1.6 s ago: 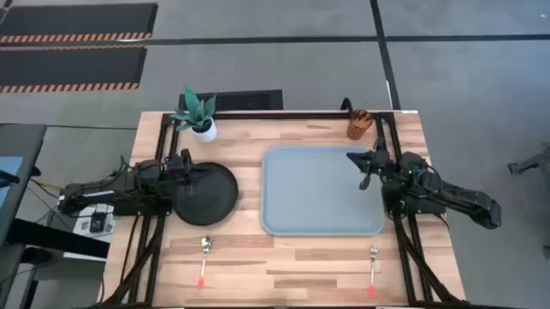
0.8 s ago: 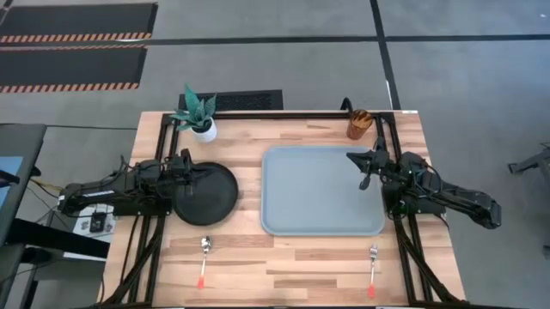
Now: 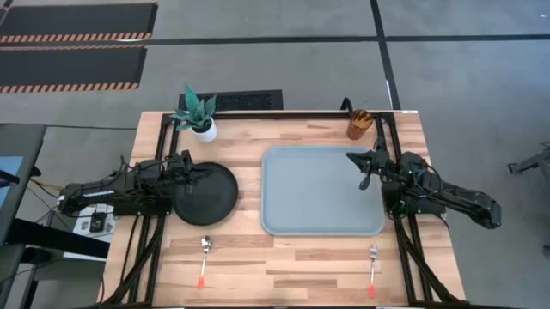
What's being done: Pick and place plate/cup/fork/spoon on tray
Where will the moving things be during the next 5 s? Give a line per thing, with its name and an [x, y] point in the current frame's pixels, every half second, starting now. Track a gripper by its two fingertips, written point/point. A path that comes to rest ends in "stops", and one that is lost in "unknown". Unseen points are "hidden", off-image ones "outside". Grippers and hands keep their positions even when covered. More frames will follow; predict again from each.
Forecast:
light blue tray: [323, 191] [323, 191] [323, 191] [323, 191] [323, 191] [323, 191] [323, 191] [323, 191] [323, 191] [317, 203] [310, 216]
robot's left gripper: [214, 171]/[214, 171] [213, 173]/[213, 173] [226, 172]/[226, 172] [261, 176]/[261, 176] [274, 182]/[274, 182] [269, 174]/[271, 178] [271, 185]/[271, 186] [267, 185]/[267, 185] [268, 183]/[268, 184] [260, 178]/[265, 185] [259, 182]/[262, 187]

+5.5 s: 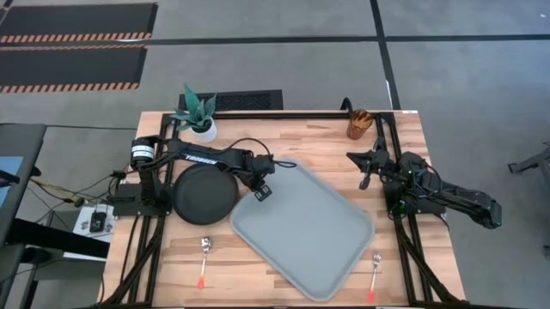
light blue tray: [303, 229] [303, 229] [303, 229] [302, 229] [299, 229] [297, 230] [297, 226] [298, 223] [298, 221] [299, 219] [300, 213]
black round plate: [205, 193] [205, 193] [205, 192] [205, 189] [205, 185] [205, 181] stops
robot's left gripper: [256, 184]/[258, 186] [258, 181]/[260, 183] [261, 180]/[263, 184] [261, 179]/[262, 181] [261, 177]/[263, 182] [263, 175]/[265, 180] [264, 176]/[266, 180] [263, 178]/[265, 183] [265, 195]/[265, 200] [259, 204]/[259, 209] [258, 213]/[258, 219]
robot's right gripper: [346, 155]/[347, 153] [346, 155]/[347, 153] [346, 154]/[347, 153] [345, 165]/[345, 164] [339, 207]/[339, 207] [355, 263]/[355, 263] [358, 266]/[358, 266] [363, 237]/[363, 237] [358, 218]/[358, 217] [352, 208]/[352, 208] [347, 191]/[347, 190]

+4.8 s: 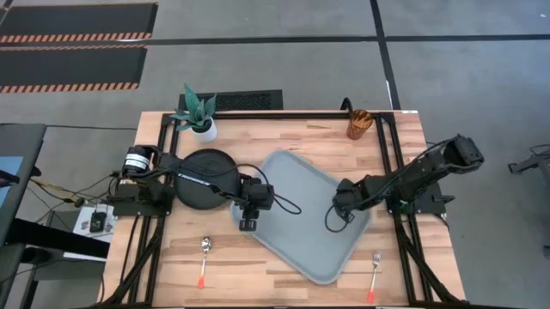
light blue tray: [301, 215] [298, 210] [299, 213] [300, 217] [295, 213] [290, 207] [288, 203] stops
black round plate: [206, 179] [207, 179] [207, 179] [207, 179] [206, 175] [205, 172] [202, 169] [202, 169] [202, 169] [208, 171] [219, 175]
robot's left gripper: [258, 209]/[258, 214] [253, 203]/[253, 208] [240, 213]/[240, 218] [243, 226]/[243, 231] [245, 226]/[245, 231] [257, 219]/[256, 225] [243, 221]/[243, 227] [235, 211]/[235, 211] [217, 192]/[218, 196] [215, 188]/[217, 194] [213, 190]/[213, 191]
robot's right gripper: [352, 198]/[352, 198] [336, 183]/[336, 183] [342, 205]/[342, 204] [369, 222]/[369, 222] [365, 208]/[365, 208] [357, 194]/[357, 194] [354, 181]/[354, 180] [340, 181]/[340, 181] [312, 188]/[312, 188] stops

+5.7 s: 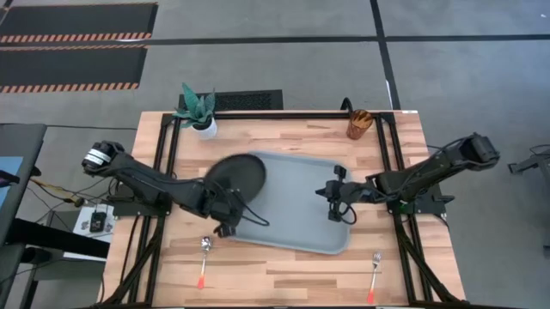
black round plate: [235, 180] [271, 195] [284, 194] [288, 190] [289, 191] [289, 192] [288, 192] [287, 192] [285, 192] [284, 191] [280, 190]
robot's left gripper: [238, 209]/[238, 209] [270, 222]/[270, 222] [281, 221]/[281, 221] [286, 220]/[286, 220] [286, 221]/[286, 222] [287, 221]/[287, 225] [283, 226]/[283, 226] [246, 206]/[246, 206] [218, 198]/[218, 198] [219, 201]/[219, 201] [222, 205]/[222, 205]
robot's right gripper: [316, 193]/[316, 192] [324, 190]/[324, 190] [324, 190]/[324, 190] [324, 190]/[324, 190] [324, 190]/[324, 190] [324, 192]/[324, 192] [350, 191]/[350, 191] [359, 186]/[359, 186] [351, 180]/[352, 180] [347, 176]/[347, 176] [341, 169]/[341, 169]

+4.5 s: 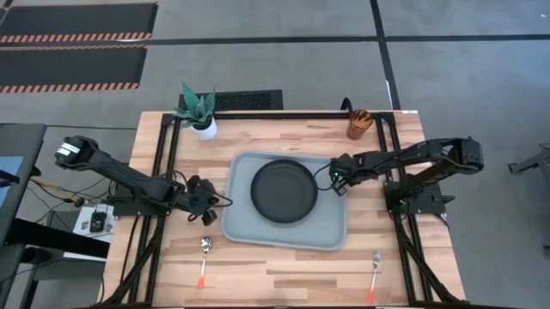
black round plate: [284, 191] [280, 190] [277, 189] [277, 189] [277, 189] [277, 189] [277, 190] [279, 199] [284, 209] [284, 202] [284, 193]
robot's left gripper: [219, 201]/[219, 201] [222, 205]/[222, 205] [216, 199]/[216, 199] [220, 189]/[220, 189] [218, 187]/[218, 187] stops
robot's right gripper: [347, 176]/[347, 176] [341, 169]/[341, 169] [338, 172]/[339, 171] [340, 175]/[340, 175] [351, 169]/[351, 169] [313, 183]/[315, 180] [307, 190]/[314, 185] [307, 191]/[308, 190] [304, 186]/[305, 185] [306, 181]/[307, 180] [308, 175]/[308, 175]

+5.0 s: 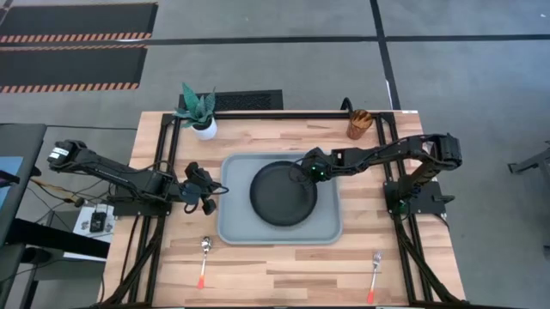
robot's left gripper: [221, 185]/[221, 185] [221, 185]/[221, 185] [221, 185]/[221, 185] [222, 185]/[222, 185] [229, 193]/[229, 193] [229, 182]/[229, 182] stops
robot's right gripper: [308, 175]/[308, 175] [309, 178]/[310, 177] [309, 179]/[311, 179] [304, 177]/[308, 173] [332, 154]/[333, 152] [351, 136]/[360, 127] [354, 134]/[360, 127] [355, 135]/[356, 134] [333, 156]/[333, 155] [323, 170]/[324, 169] [321, 171]/[322, 169]

